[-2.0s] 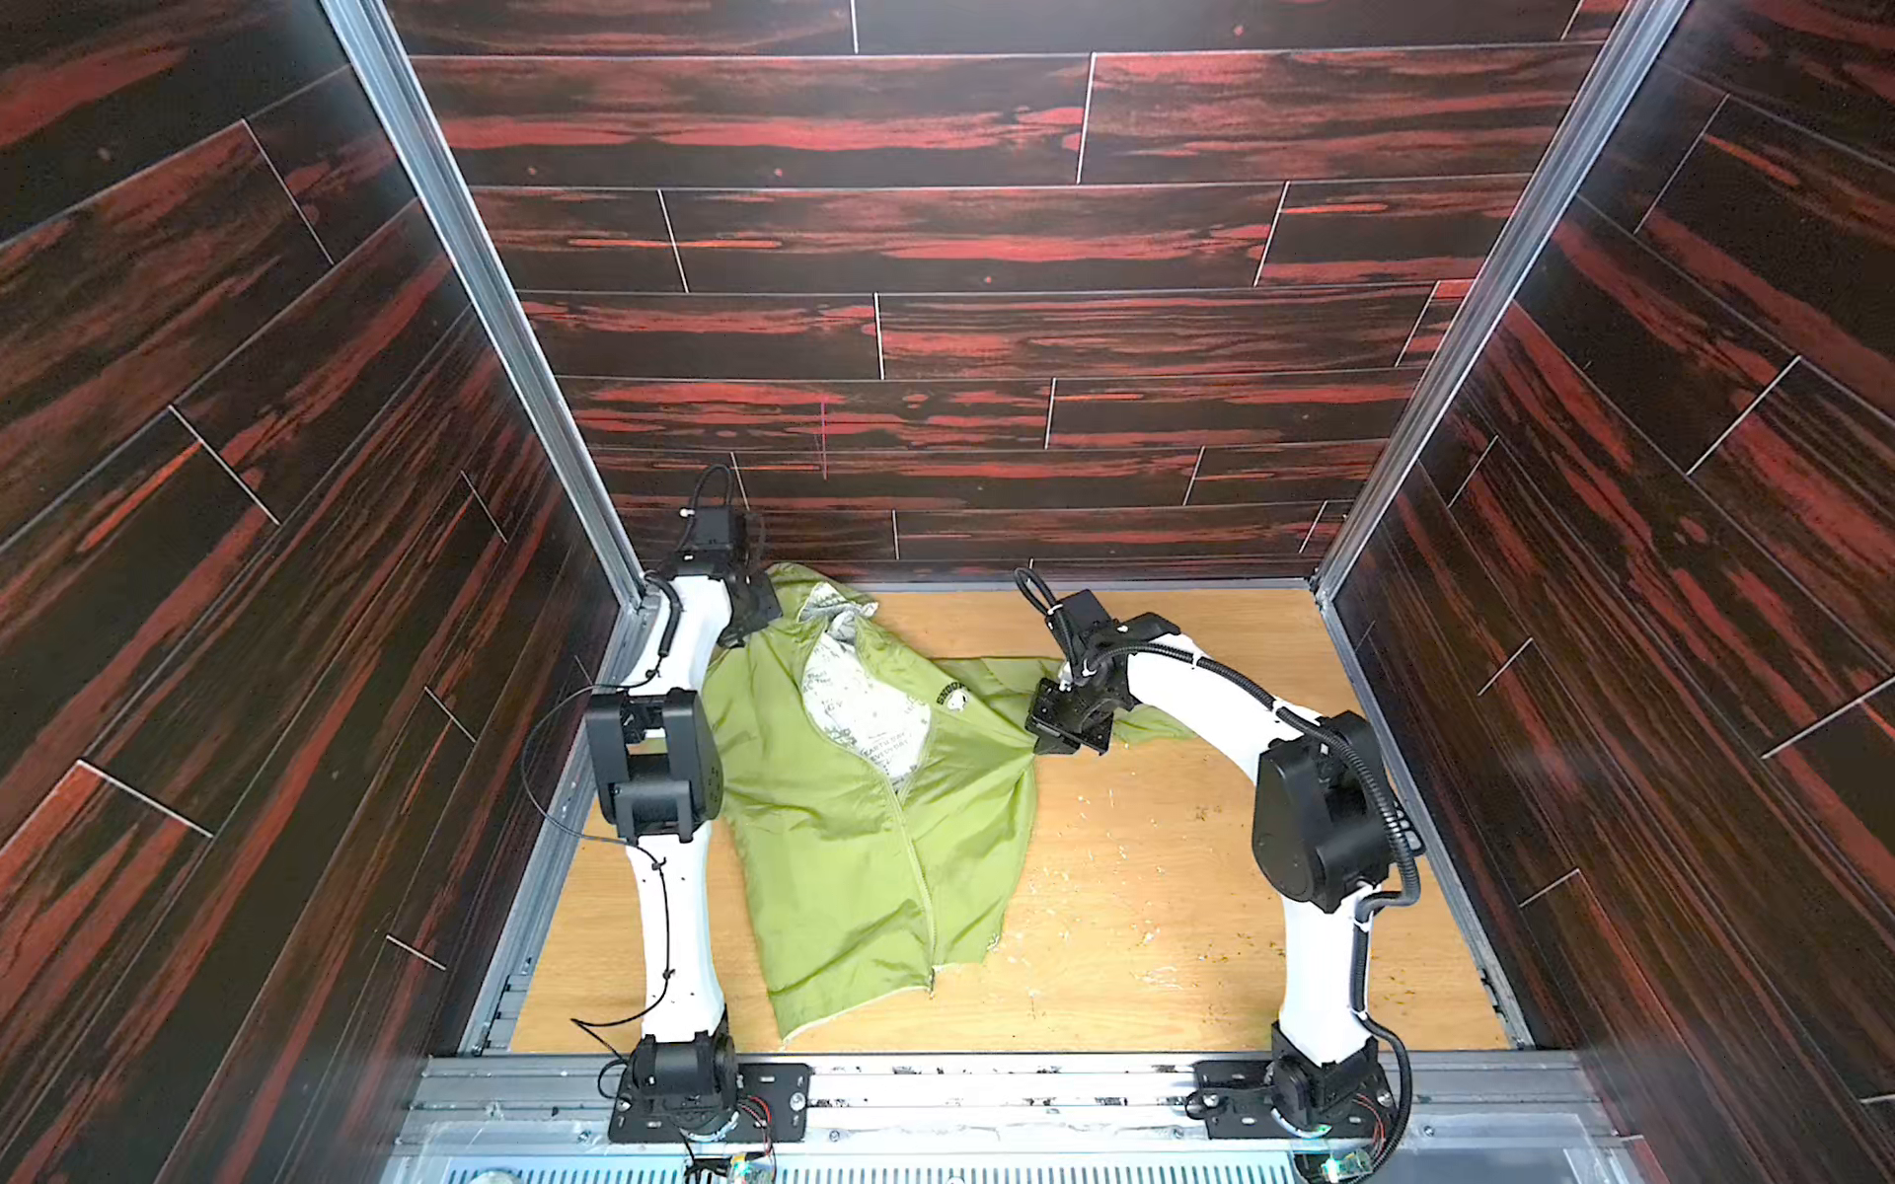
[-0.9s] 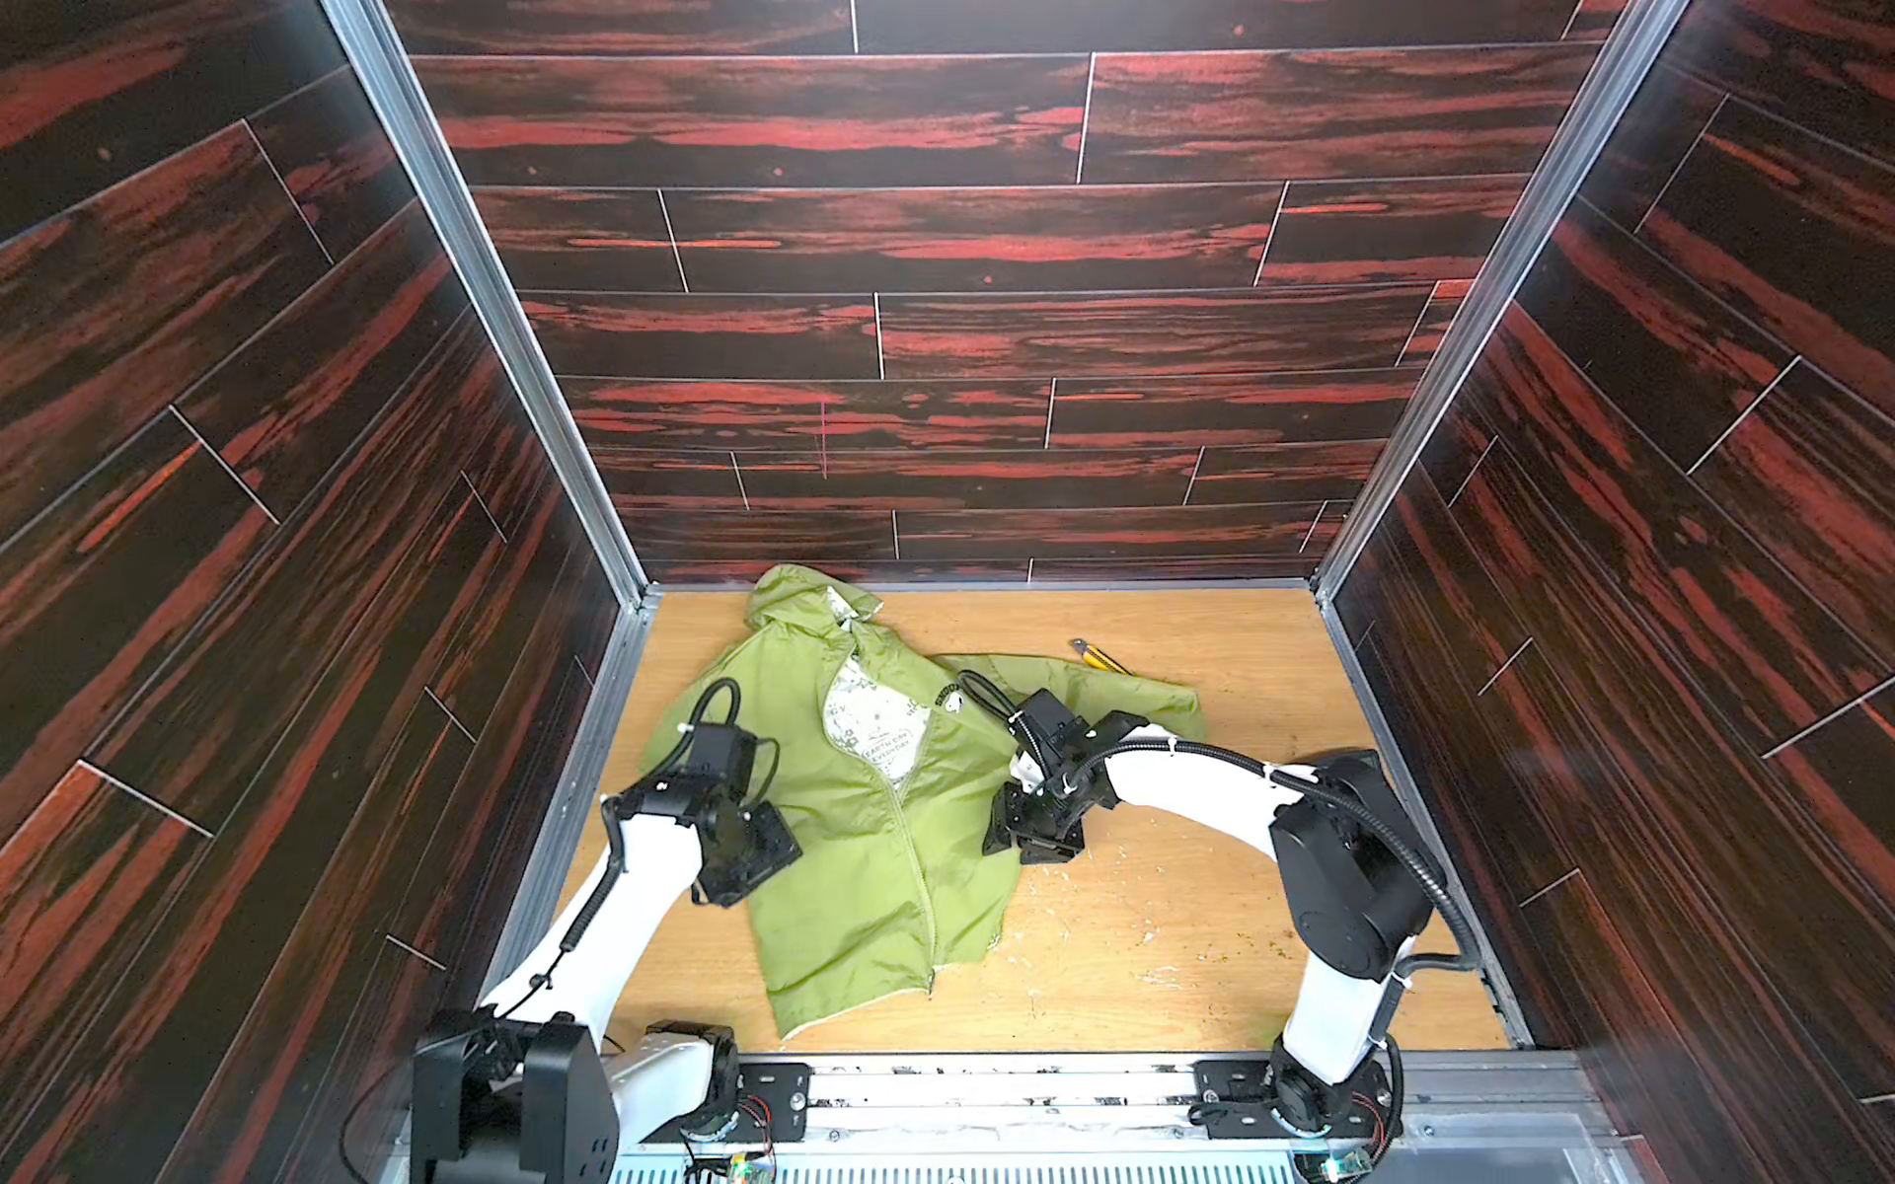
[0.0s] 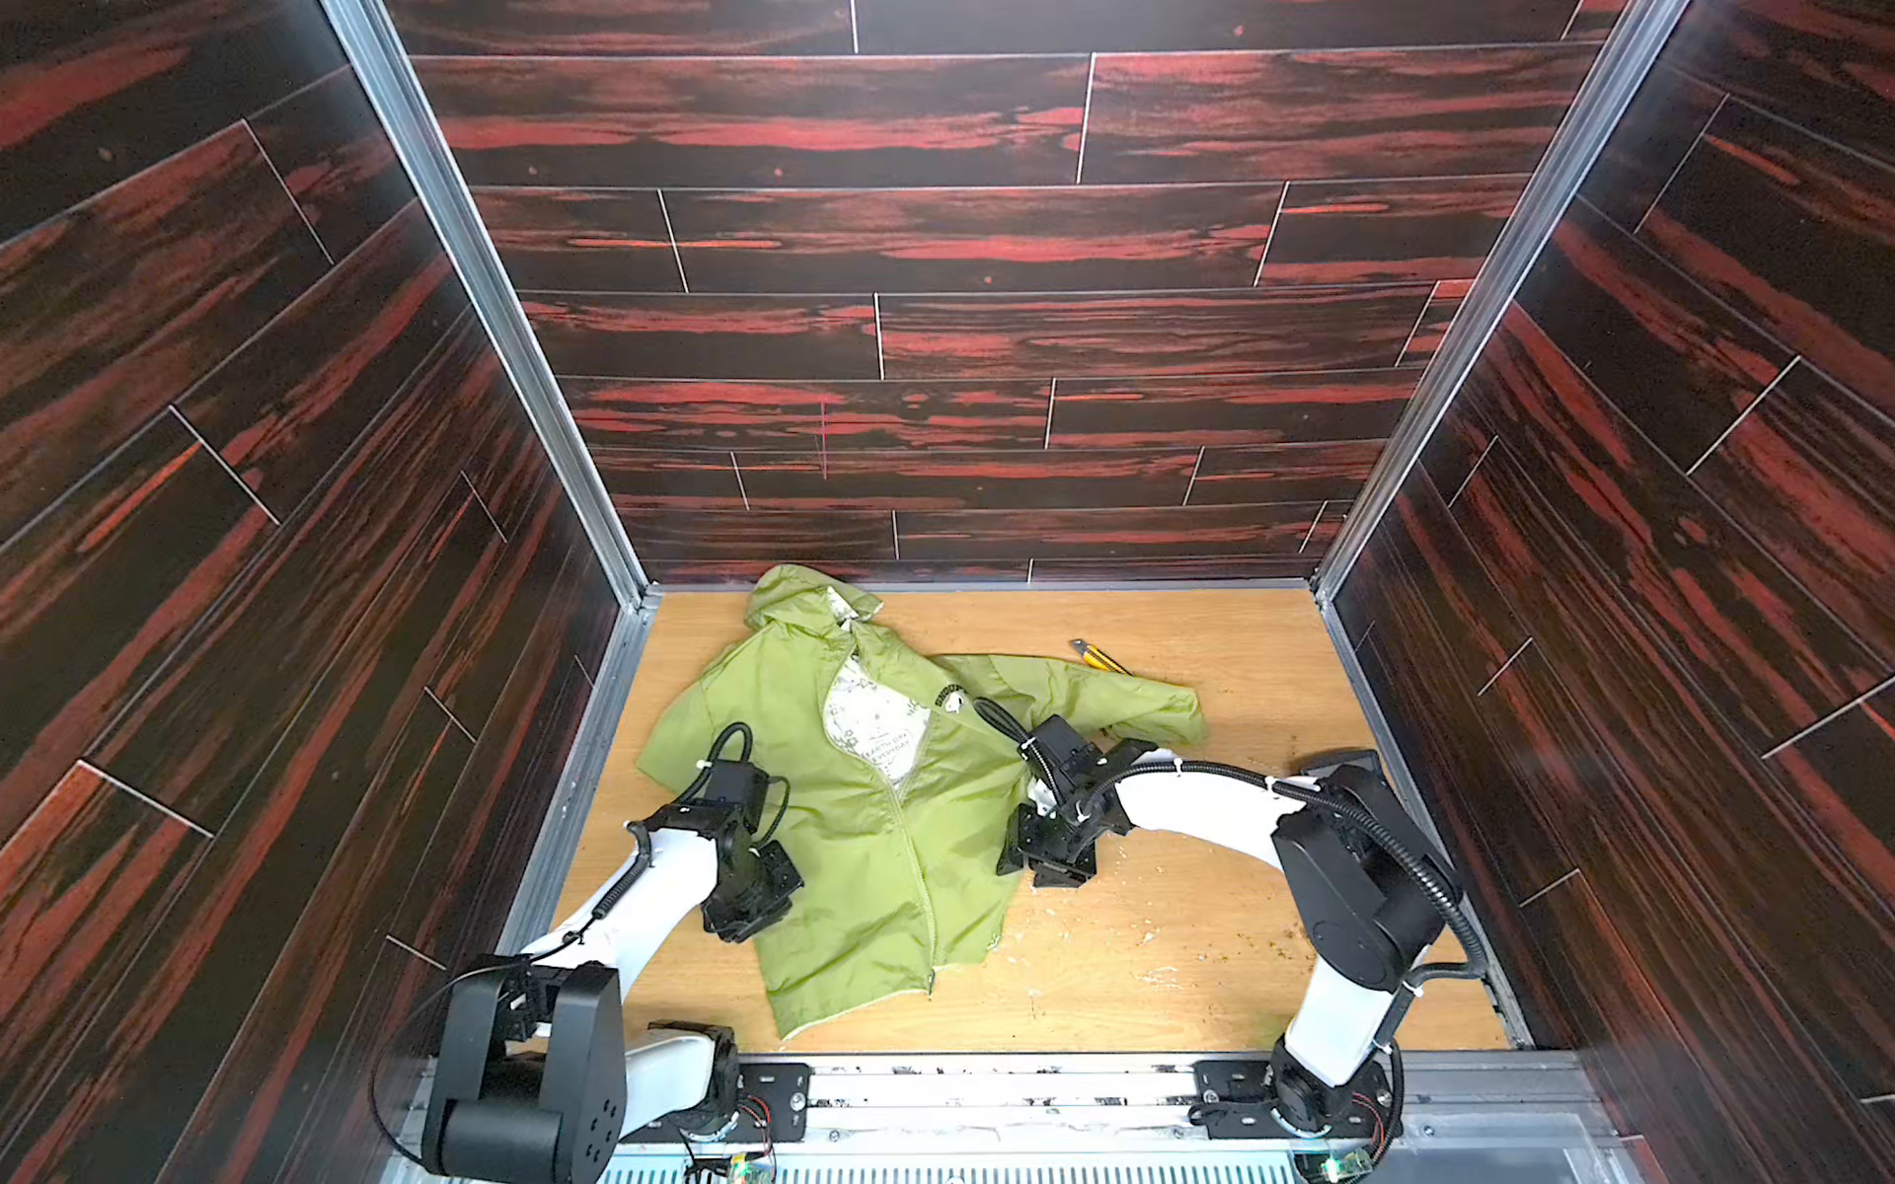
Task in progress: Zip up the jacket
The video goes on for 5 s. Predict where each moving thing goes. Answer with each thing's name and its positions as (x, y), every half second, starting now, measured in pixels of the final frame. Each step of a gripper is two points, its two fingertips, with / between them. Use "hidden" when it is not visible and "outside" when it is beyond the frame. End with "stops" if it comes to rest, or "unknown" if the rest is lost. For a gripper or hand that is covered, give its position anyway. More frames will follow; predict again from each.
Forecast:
robot's left gripper: (780, 915)/(785, 912) (764, 932)/(798, 907) (779, 930)/(780, 929) (776, 882)/(777, 881) (784, 865)/(788, 862) (832, 873)/(859, 857) (856, 891)/(890, 876) (863, 955)/(898, 930) (891, 1008)/(933, 979) (919, 1005)/(957, 972) (909, 986)/(933, 962)
robot's right gripper: (999, 872)/(1034, 883) (996, 873)/(1027, 884) (1005, 864)/(1006, 864) (1062, 820)/(1063, 821) (1070, 818)/(1083, 825) (1063, 813)/(1097, 829) (1020, 844)/(1056, 859) (998, 832)/(1038, 852) (998, 858)/(1040, 874) (1012, 869)/(1054, 885) (1013, 869)/(1056, 885)

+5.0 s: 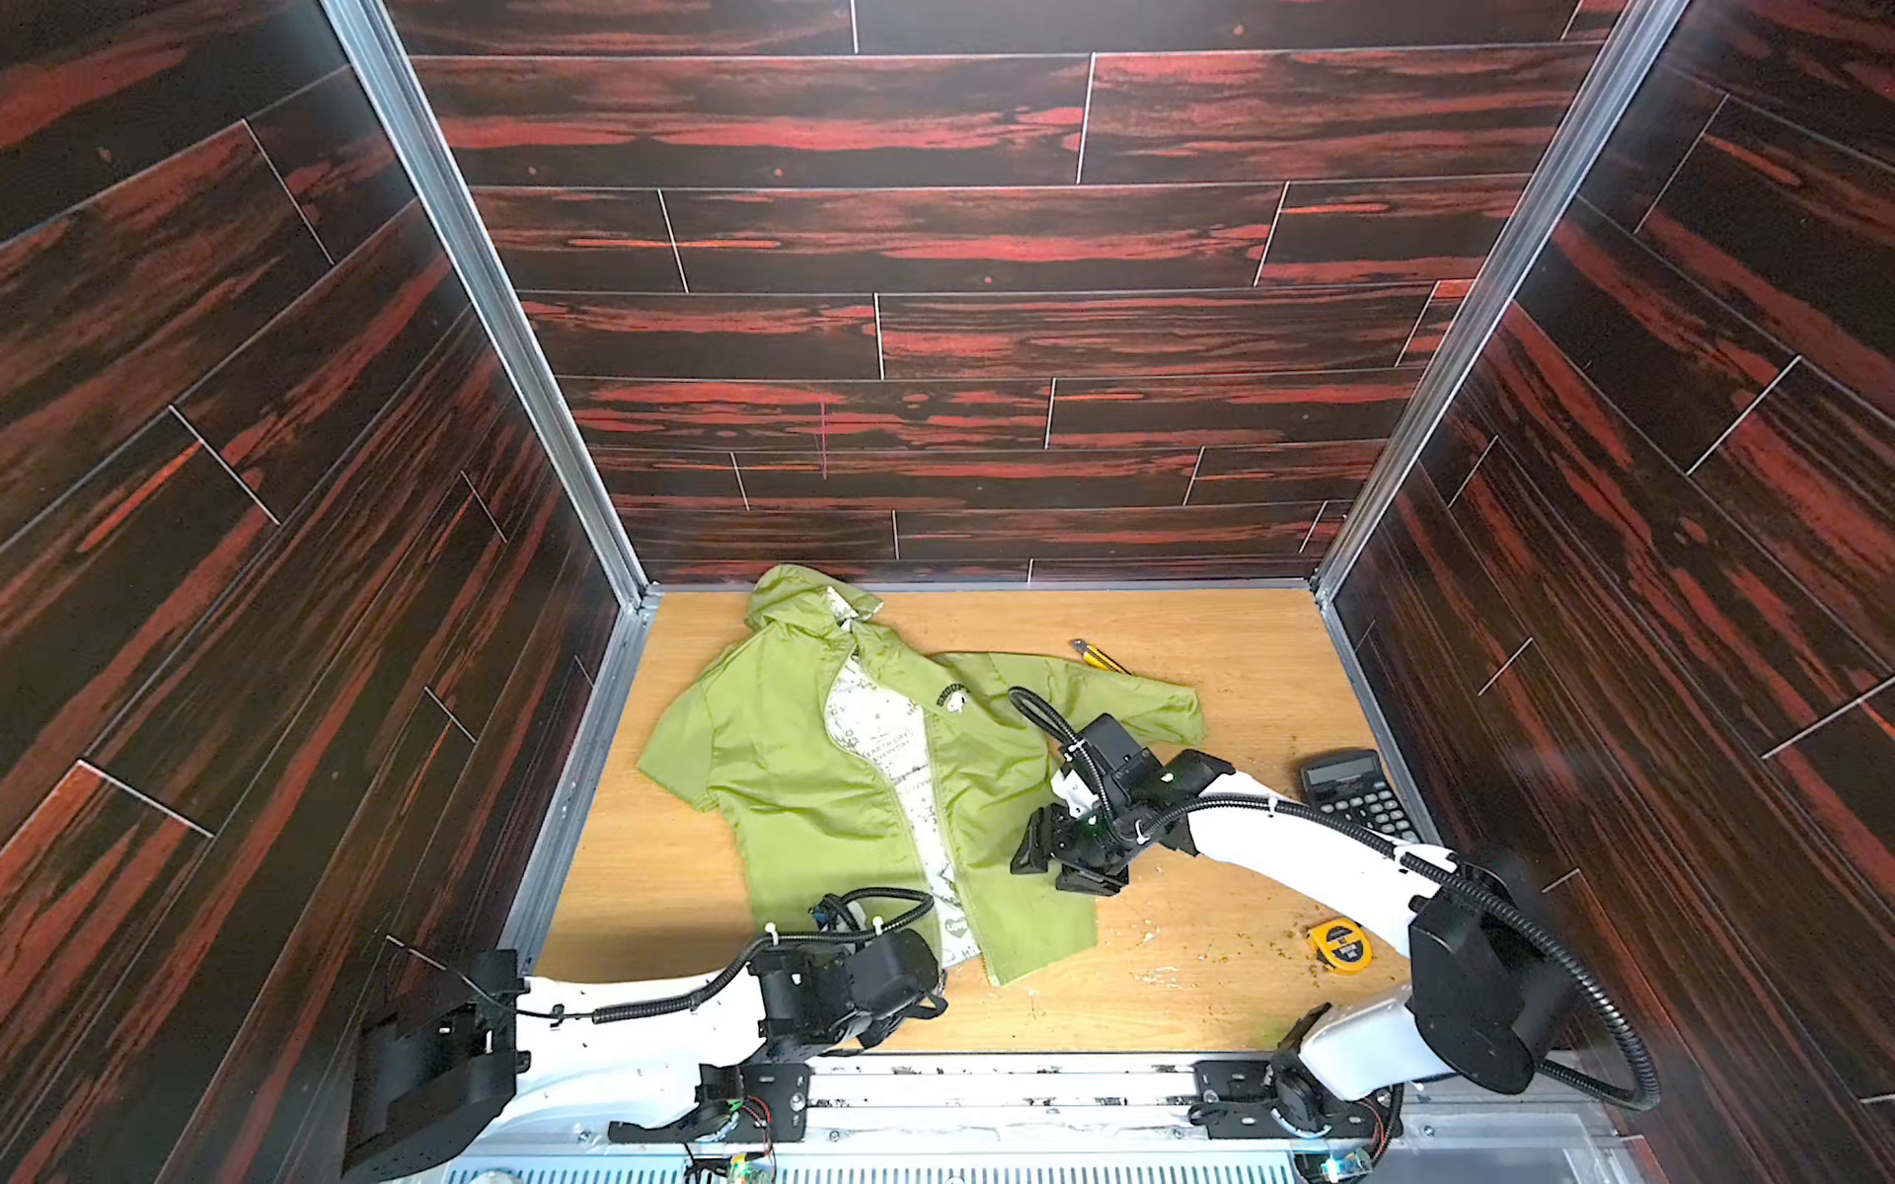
robot's left gripper: (909, 986)/(933, 962) (922, 967)/(924, 964) (918, 938)/(919, 937) (889, 924)/(889, 923) (888, 931)/(889, 930) (896, 927)/(897, 925) (891, 939)/(902, 913) (910, 930)/(926, 900) (895, 917)/(906, 892) (916, 914)/(927, 902) (920, 911)/(926, 904)
robot's right gripper: (1013, 869)/(1056, 885) (1016, 877)/(1057, 893) (996, 866)/(1033, 887) (947, 879)/(976, 912) (902, 887)/(927, 915) (897, 904)/(906, 915) (898, 898)/(900, 899) (892, 881)/(893, 882) (906, 888)/(907, 889) stops

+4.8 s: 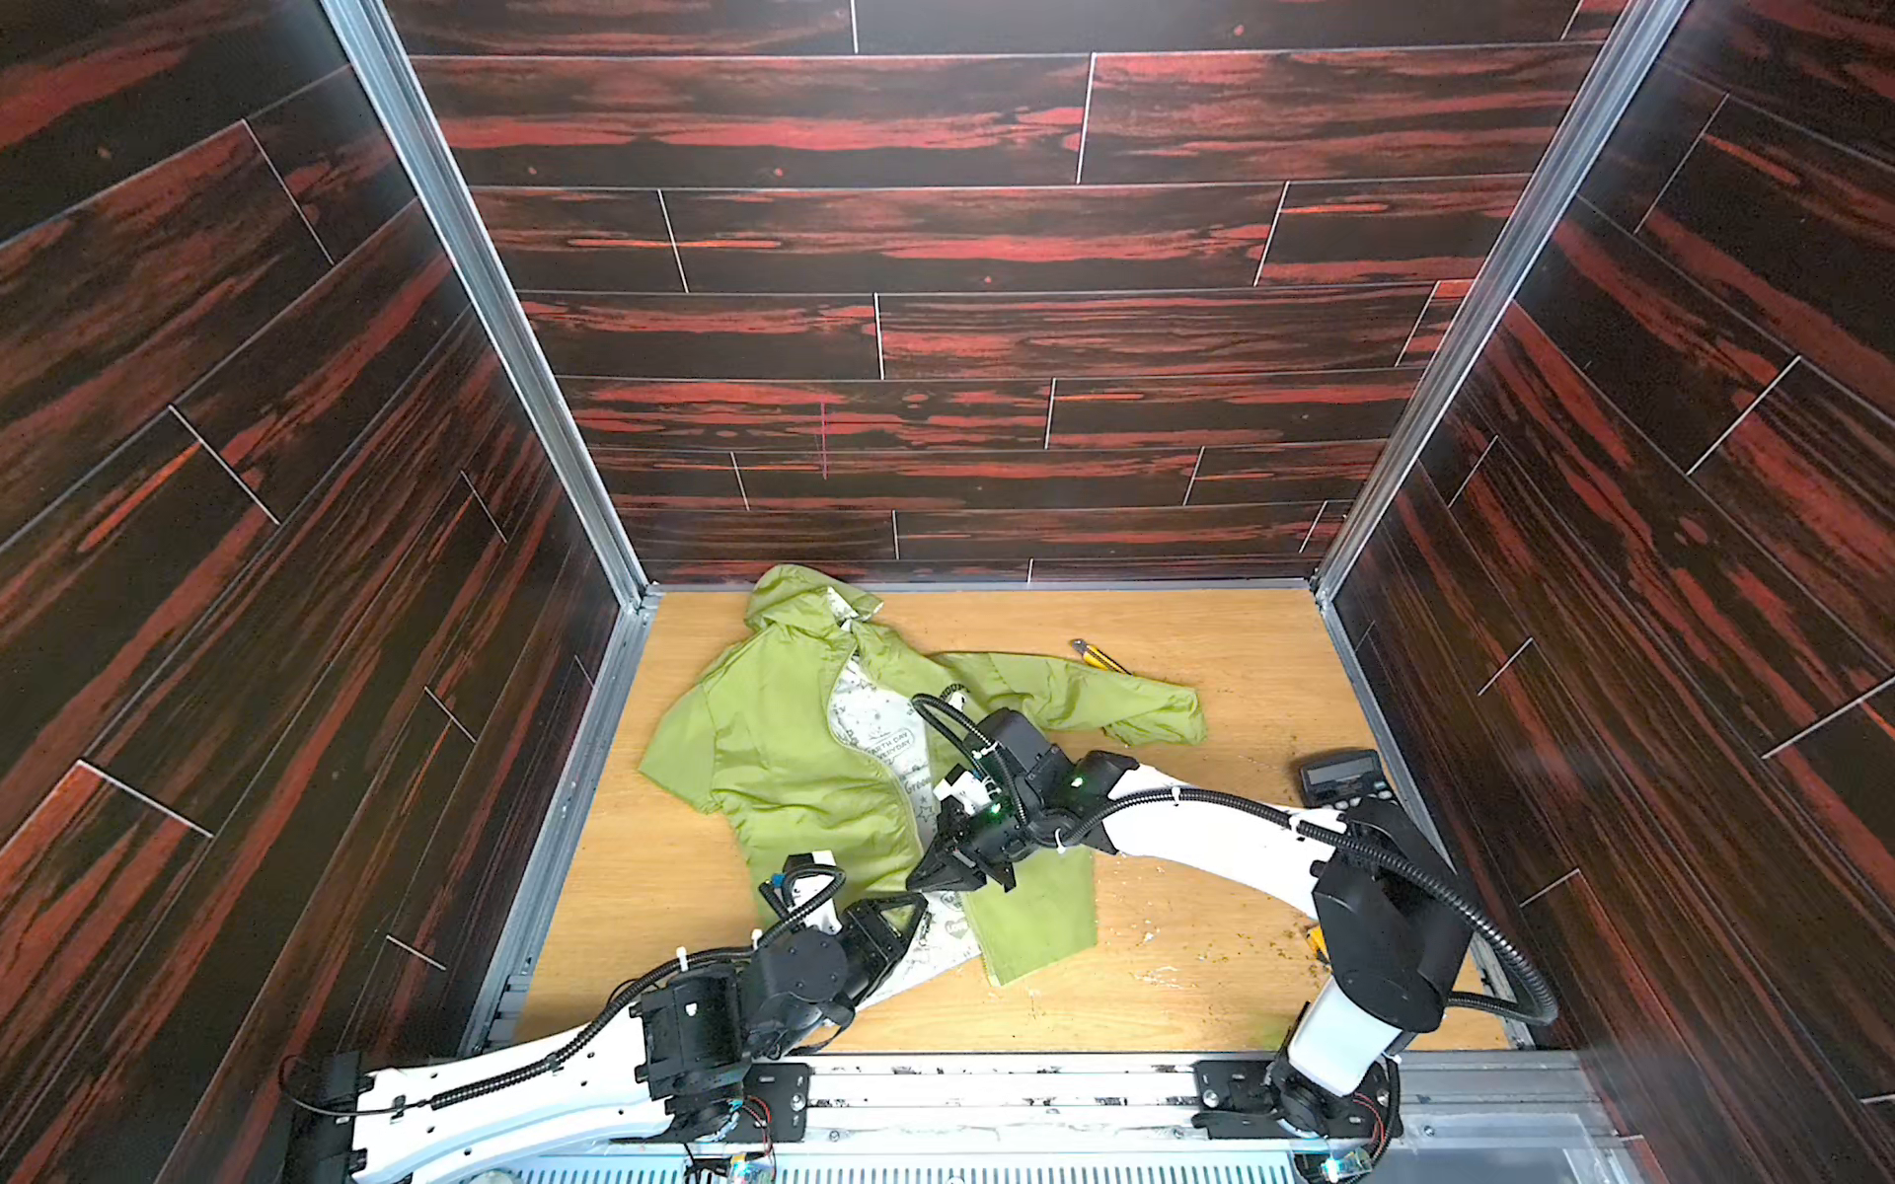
robot's right gripper: (909, 887)/(911, 888) (914, 889)/(916, 890) (922, 880)/(927, 883) (994, 873)/(1039, 896) (1059, 971)/(1097, 999) (1027, 940)/(1051, 963) (1010, 942)/(1028, 960) (985, 956)/(1001, 970) (968, 963)/(979, 975) (984, 934)/(984, 935) (1039, 776)/(1040, 777)

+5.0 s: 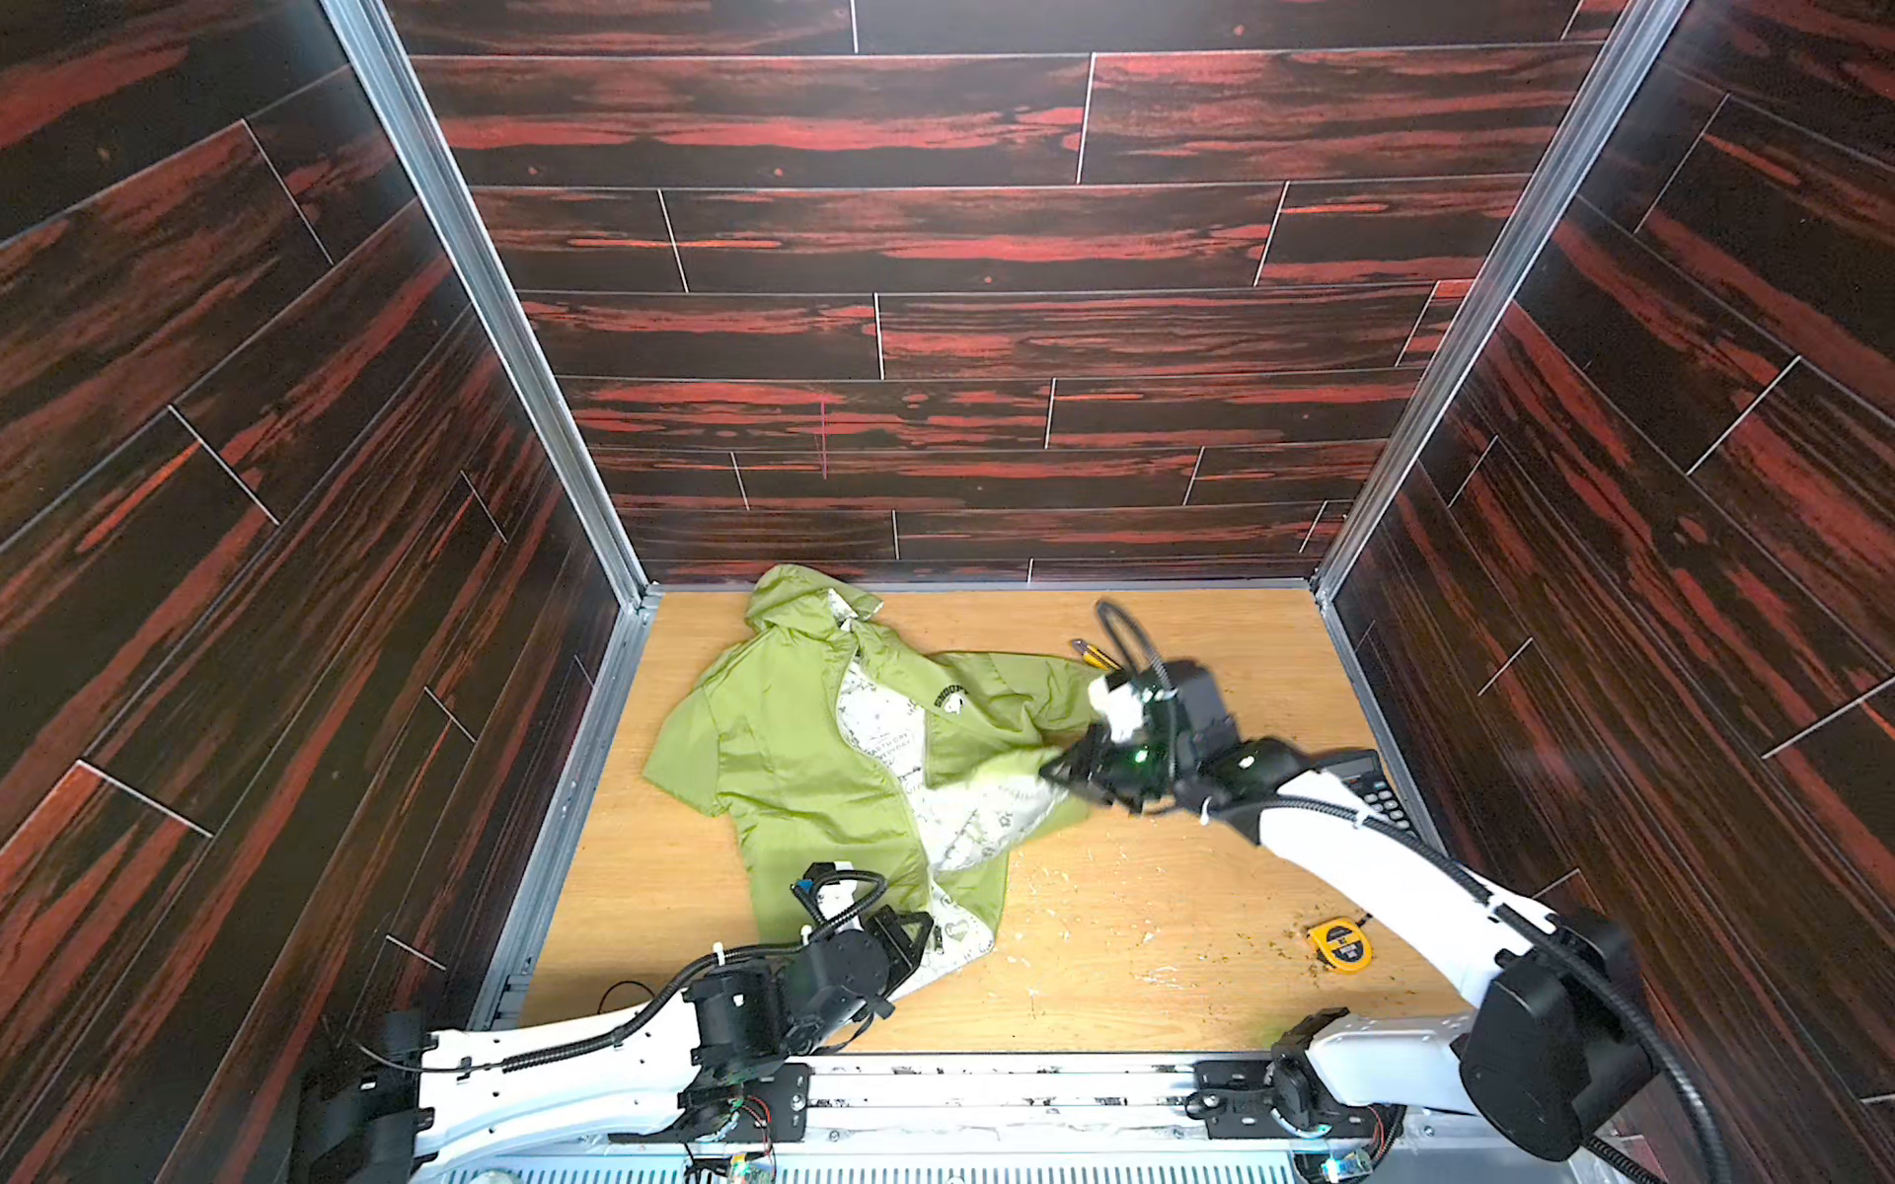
robot's left gripper: (926, 920)/(928, 919) (975, 909)/(976, 907) (972, 925)/(974, 924) (974, 932)/(976, 931) (975, 933)/(976, 932) (976, 931)/(977, 929) (973, 932)/(975, 931) (972, 931)/(974, 930) (965, 915)/(966, 914) (942, 839)/(943, 838) (954, 801)/(955, 800)
robot's right gripper: (1039, 776)/(1040, 777) (1050, 839)/(1051, 839) (1036, 928)/(1043, 932) (1018, 909)/(1070, 937) (1025, 919)/(1062, 930) (1037, 934)/(1056, 938) (1044, 936)/(1049, 937) (1044, 937)/(1047, 938) (1033, 918)/(1033, 919) (1023, 792)/(1023, 792) (1015, 762)/(1015, 762)

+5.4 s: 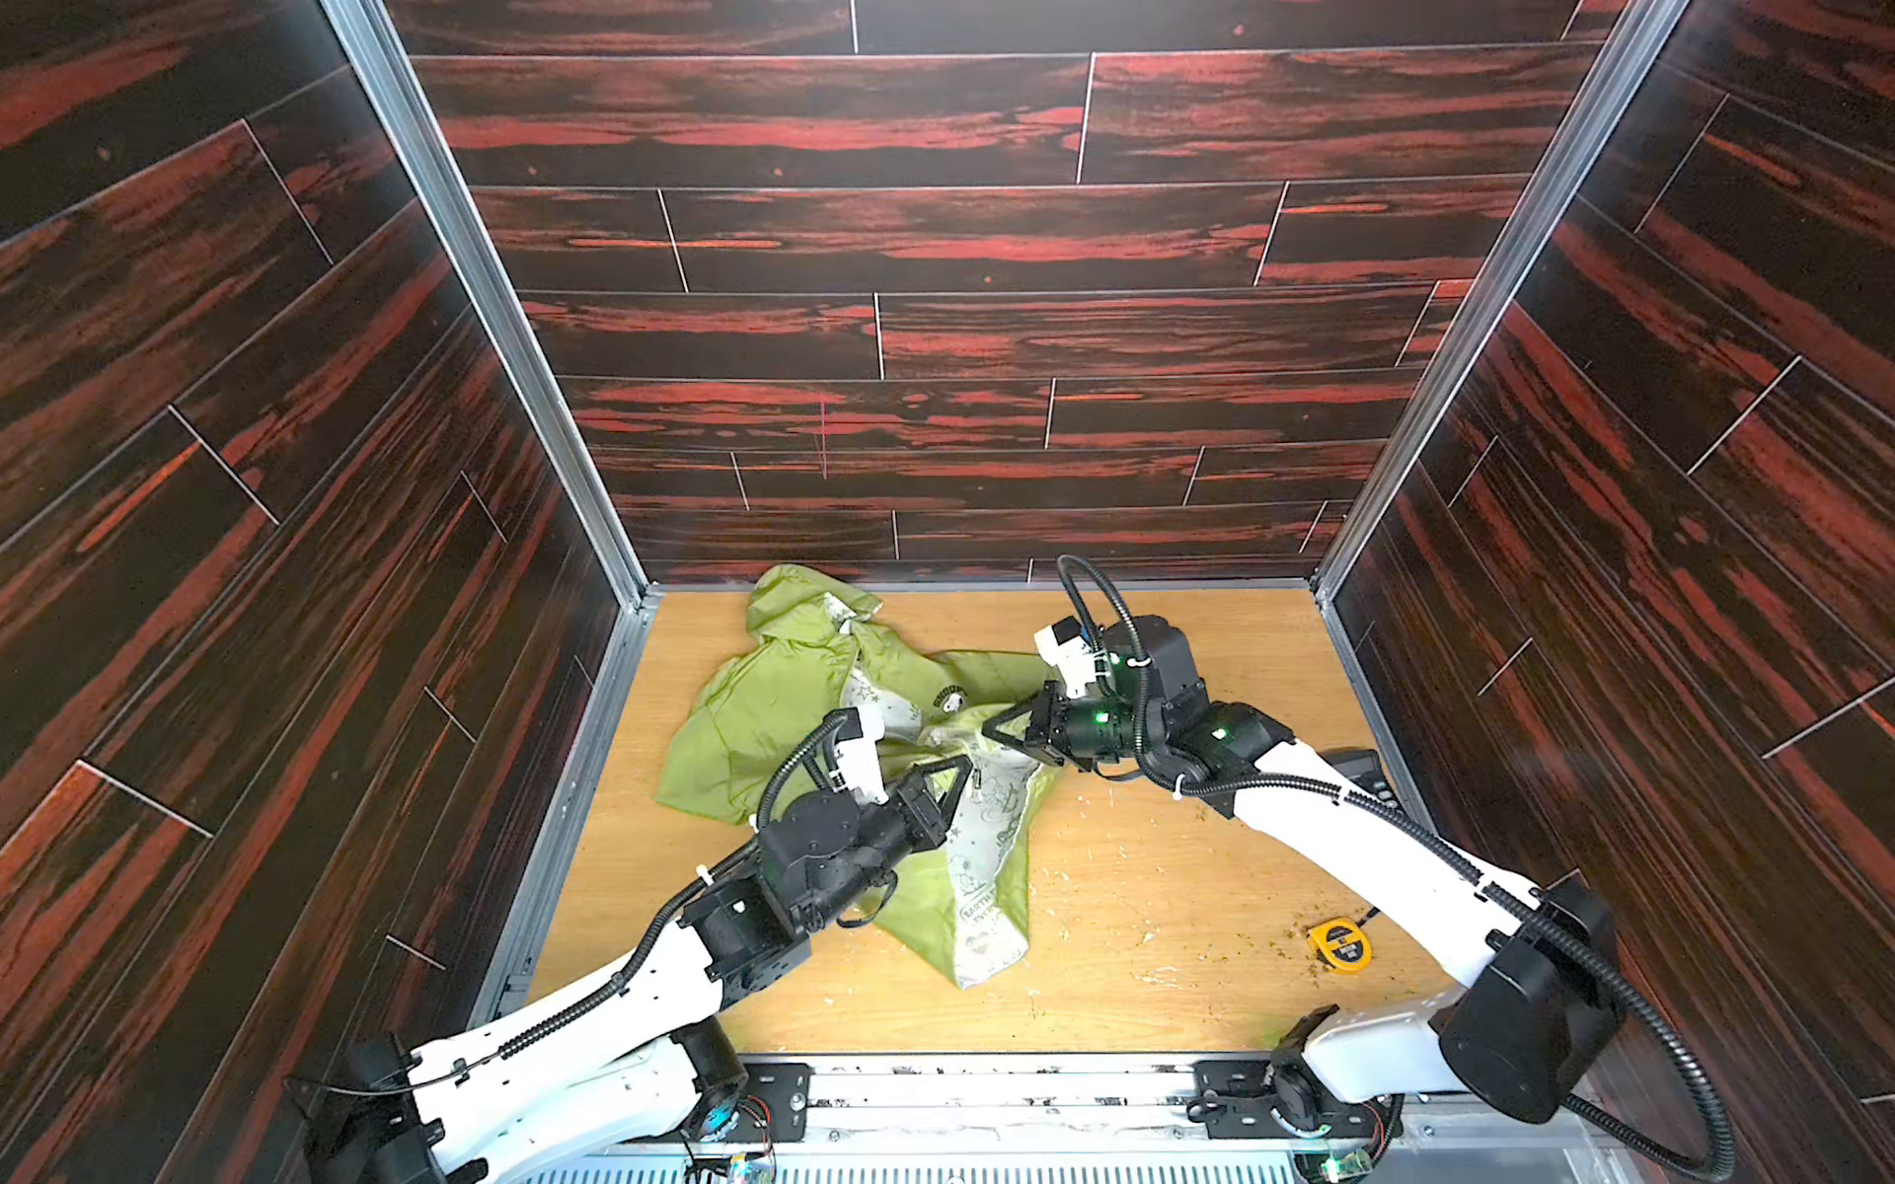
robot's left gripper: (967, 763)/(968, 762) (970, 738)/(971, 737) (963, 721)/(963, 720) (962, 708)/(962, 707) (957, 710)/(957, 709) stops
robot's right gripper: (985, 730)/(985, 730) (983, 695)/(983, 695) (984, 679)/(984, 680) (985, 677)/(985, 677) (980, 686)/(980, 686) (979, 694)/(979, 694) (978, 693)/(978, 693) (978, 688)/(978, 688) (969, 694)/(969, 695) stops

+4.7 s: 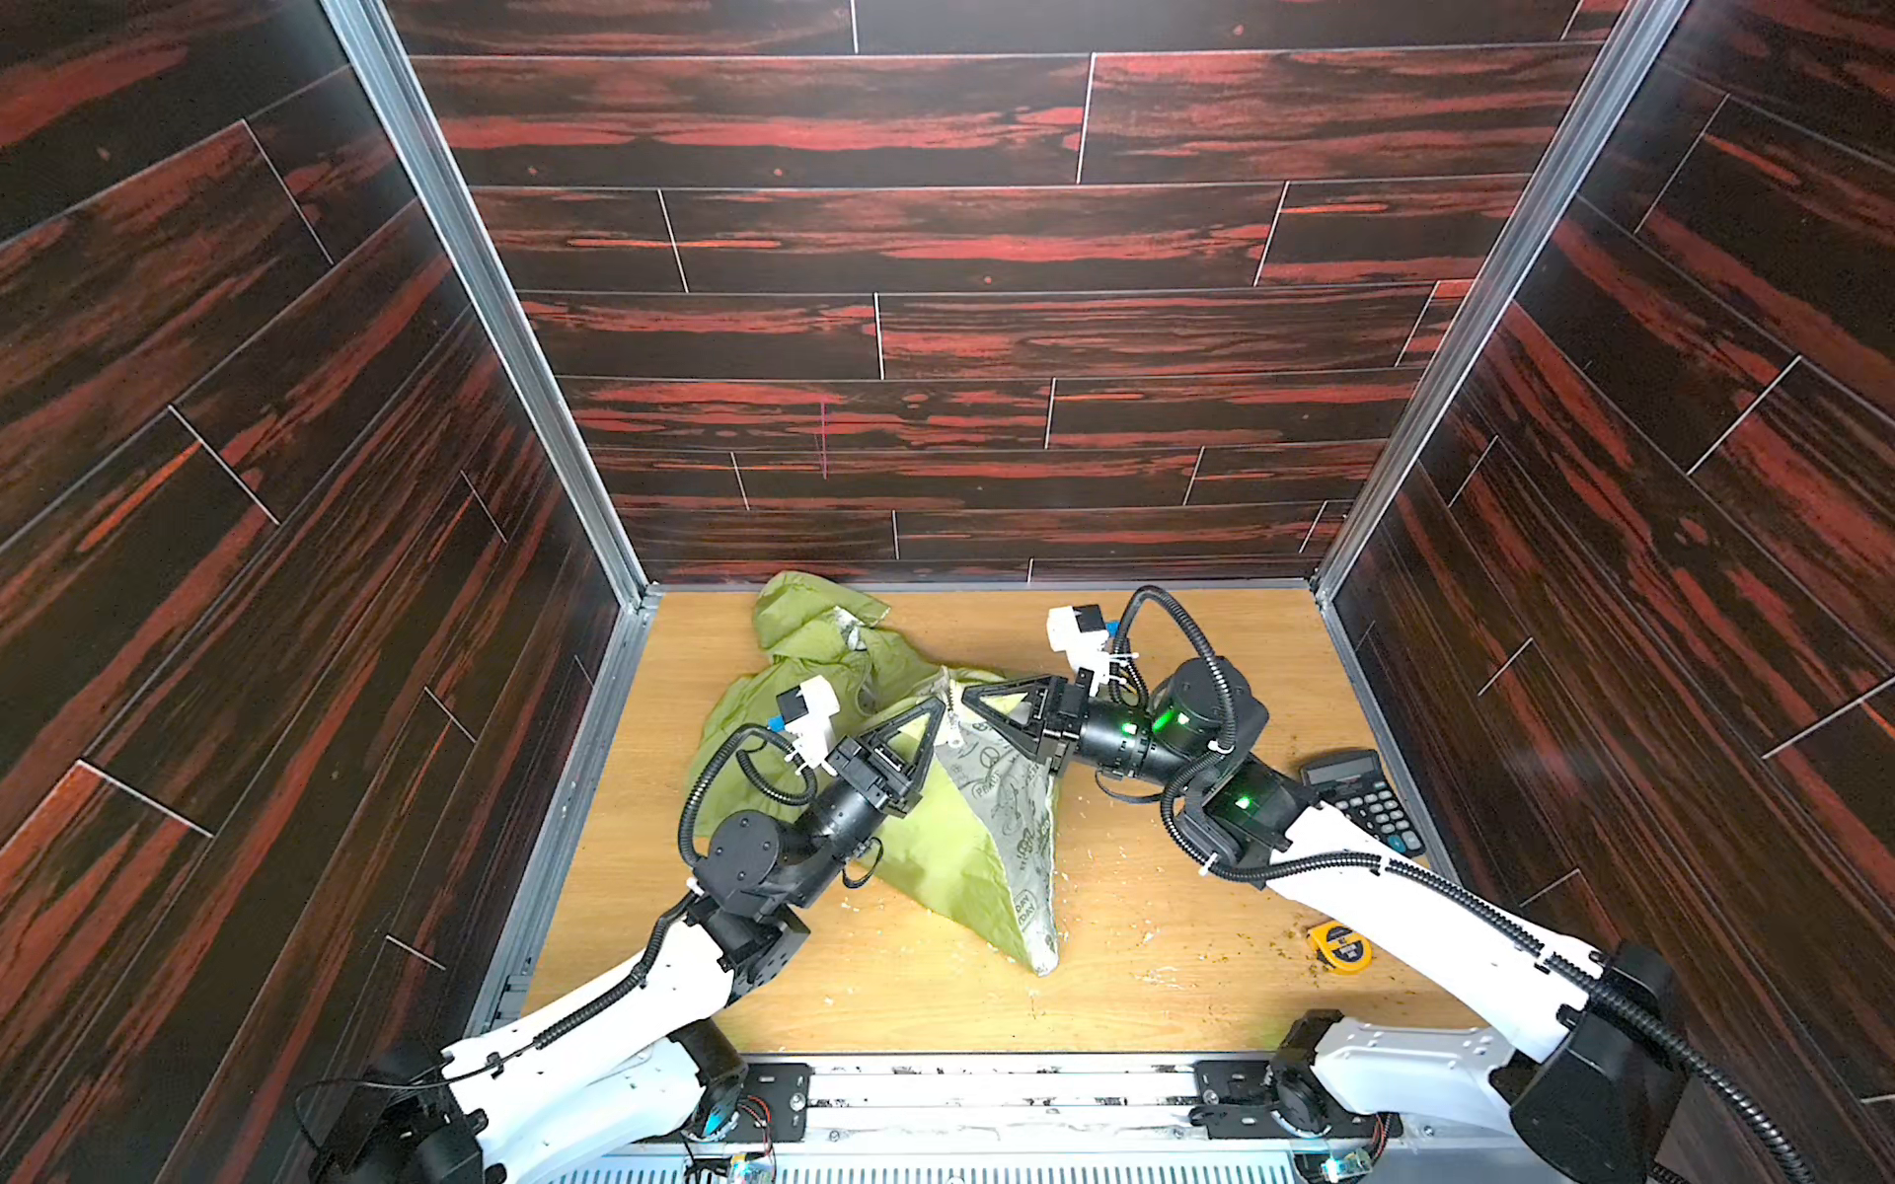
robot's right gripper: (962, 698)/(962, 698) (962, 704)/(962, 704) (962, 708)/(962, 709) (959, 721)/(959, 721) (965, 719)/(965, 720) (967, 730)/(967, 731) (974, 737)/(974, 737) (979, 740)/(979, 740) (977, 745)/(977, 745) (982, 751)/(982, 751) (979, 768)/(981, 771)

